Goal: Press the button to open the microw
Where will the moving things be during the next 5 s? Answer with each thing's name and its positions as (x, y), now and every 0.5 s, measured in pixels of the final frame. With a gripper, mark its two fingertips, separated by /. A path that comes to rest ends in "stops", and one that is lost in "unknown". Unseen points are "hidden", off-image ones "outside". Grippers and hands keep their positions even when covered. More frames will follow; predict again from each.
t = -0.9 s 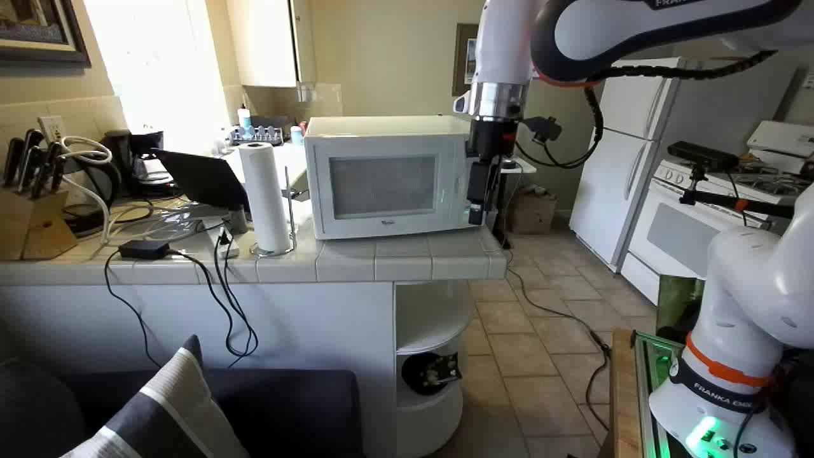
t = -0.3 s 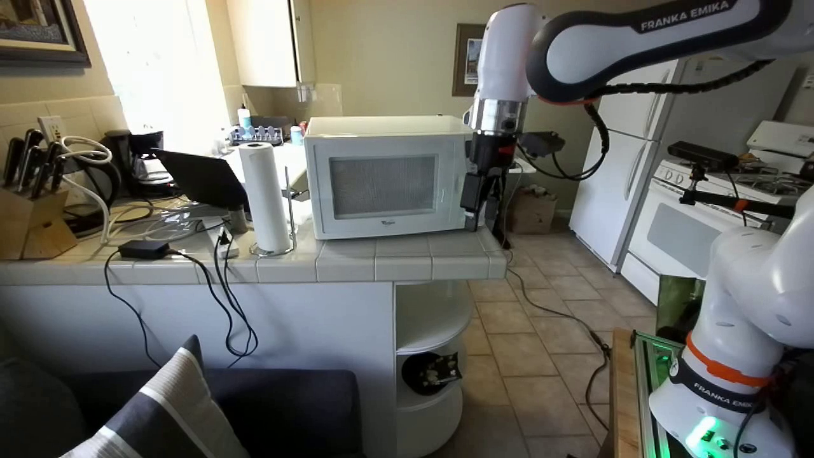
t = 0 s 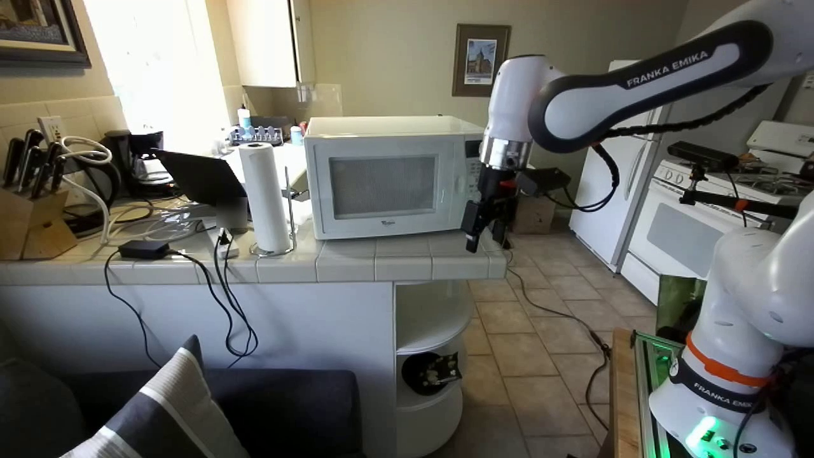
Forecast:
gripper: (496, 240)/(472, 250) (517, 251)/(503, 255) (519, 229)/(518, 229) (514, 221)/(514, 221) (499, 210)/(499, 210) (485, 216)/(485, 216) (479, 223)/(479, 223) stops

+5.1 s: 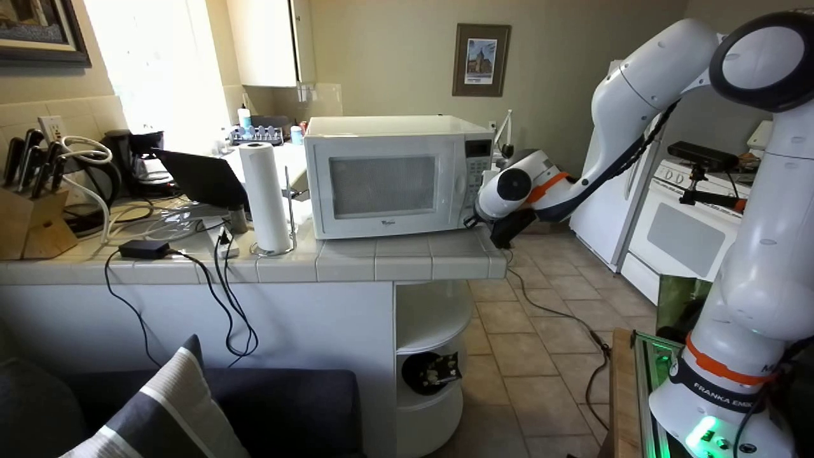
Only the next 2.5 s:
white microwave door: (385, 186) (390, 195) (374, 209) (350, 220) (312, 227) (287, 232)
gripper: (475, 219)/(475, 219) (475, 219)/(475, 219) (472, 226)/(472, 226) (483, 231)/(480, 232) (496, 201)/(478, 204) (512, 147)/(484, 146)

